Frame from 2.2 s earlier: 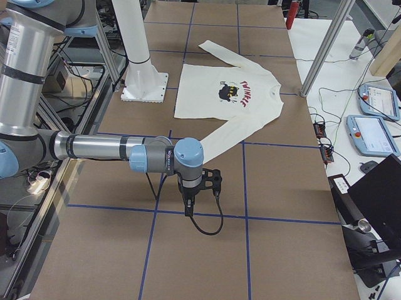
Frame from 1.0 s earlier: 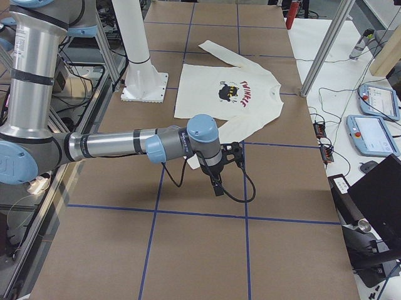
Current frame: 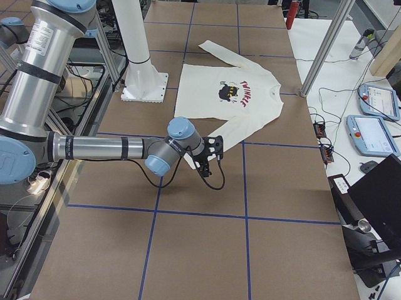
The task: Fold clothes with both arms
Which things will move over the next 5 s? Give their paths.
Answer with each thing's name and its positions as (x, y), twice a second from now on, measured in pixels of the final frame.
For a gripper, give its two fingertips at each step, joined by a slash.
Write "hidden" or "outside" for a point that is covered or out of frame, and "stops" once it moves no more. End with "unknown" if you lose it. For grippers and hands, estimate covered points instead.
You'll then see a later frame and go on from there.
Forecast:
robot's right gripper: (211, 156)/(210, 174) (203, 152)/(201, 165) (200, 159)/(198, 169) (199, 163)/(198, 172) (198, 162)/(196, 171) (197, 164)/(197, 166) (200, 151)/(199, 151) (222, 117)/(222, 117) (243, 80)/(243, 80) (254, 58)/(254, 58) (248, 60)/(248, 60)

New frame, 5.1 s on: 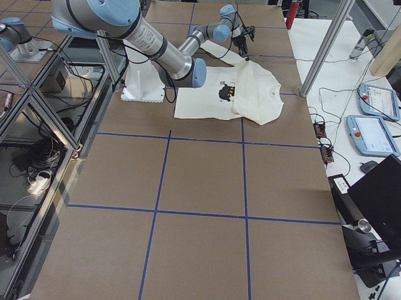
robot's left gripper: outside outside outside outside (228, 7)/(222, 13) (216, 29)/(211, 33) (208, 39)/(202, 43) (204, 42)/(199, 46) stops
robot's right gripper: (248, 61)/(248, 61) (248, 58)/(247, 60) (250, 48)/(247, 55) (251, 54)/(249, 63) (247, 79)/(249, 90) (239, 105)/(243, 119) (230, 121)/(233, 137) (229, 124)/(232, 139) stops

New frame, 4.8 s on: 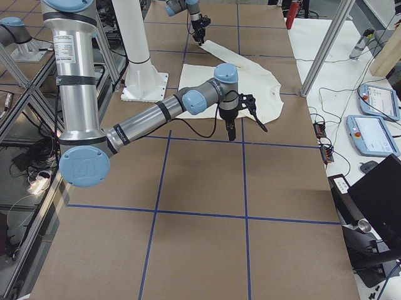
robot's left gripper: (203, 45)/(201, 47) (203, 44)/(199, 47) (203, 45)/(200, 48) (202, 46)/(202, 46) (206, 43)/(206, 43) (226, 42)/(226, 42) (244, 52)/(244, 52) (259, 71)/(259, 71) (252, 89)/(252, 89) (248, 90)/(245, 94) (245, 75)/(239, 80)
robot's right gripper: (229, 124)/(232, 140) (229, 125)/(232, 140) (229, 125)/(232, 140) (229, 125)/(232, 140) (229, 125)/(232, 141) (229, 126)/(232, 141) (229, 127)/(232, 142) (229, 127)/(232, 142) (230, 127)/(232, 143) (231, 126)/(234, 141) (240, 111)/(245, 125)

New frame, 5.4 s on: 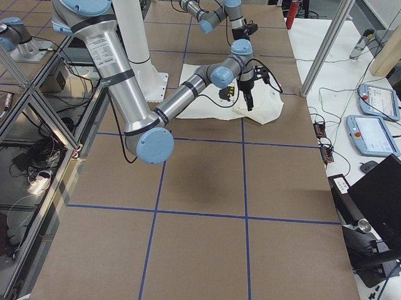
robot's left gripper: (248, 55)/(241, 61) (252, 38)/(244, 43) (251, 36)/(243, 41) stops
robot's right gripper: (246, 98)/(250, 110) (251, 89)/(253, 98) (251, 88)/(252, 94) (250, 94)/(251, 97) (249, 98)/(250, 101) (249, 99)/(250, 102) (249, 100)/(249, 101) (252, 102)/(252, 102) (257, 108)/(257, 108) (259, 111)/(260, 111) (258, 104)/(262, 111)

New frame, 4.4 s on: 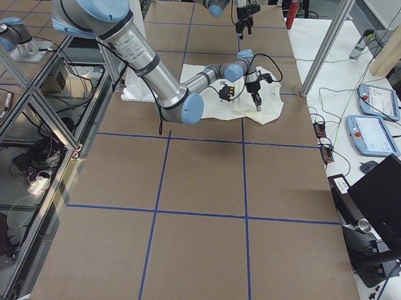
robot's left gripper: (250, 36)/(242, 40) (249, 35)/(242, 40) (239, 34)/(233, 37) (217, 41)/(214, 44) (197, 57)/(197, 59) (187, 63)/(187, 66) (186, 64)/(186, 67) stops
robot's right gripper: (259, 111)/(259, 111) (259, 106)/(262, 111) (245, 96)/(246, 108) (219, 95)/(215, 110) (195, 101)/(189, 113) (190, 102)/(183, 113) stops

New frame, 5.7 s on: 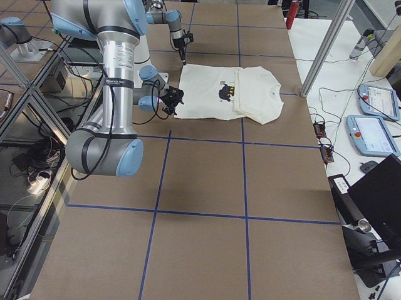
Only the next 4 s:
cream long-sleeve printed shirt: (229, 93) (229, 93) (229, 93) (229, 93) (229, 93) (229, 92) (218, 86) (218, 85) (225, 87)
robot's left gripper: (185, 65)/(185, 65) (187, 64)/(187, 64) (188, 63)/(188, 63) (188, 63)/(188, 63) (188, 63)/(188, 63) (187, 62)/(187, 62) (177, 40)/(177, 40) (183, 31)/(183, 31) (214, 34)/(214, 34)
robot's right gripper: (183, 105)/(176, 115) (178, 109)/(172, 118) (178, 111)/(173, 119) (179, 113)/(174, 119) (178, 116)/(177, 117) (177, 112)/(177, 112) (171, 89)/(171, 89) (178, 78)/(177, 79) (209, 76)/(209, 76)

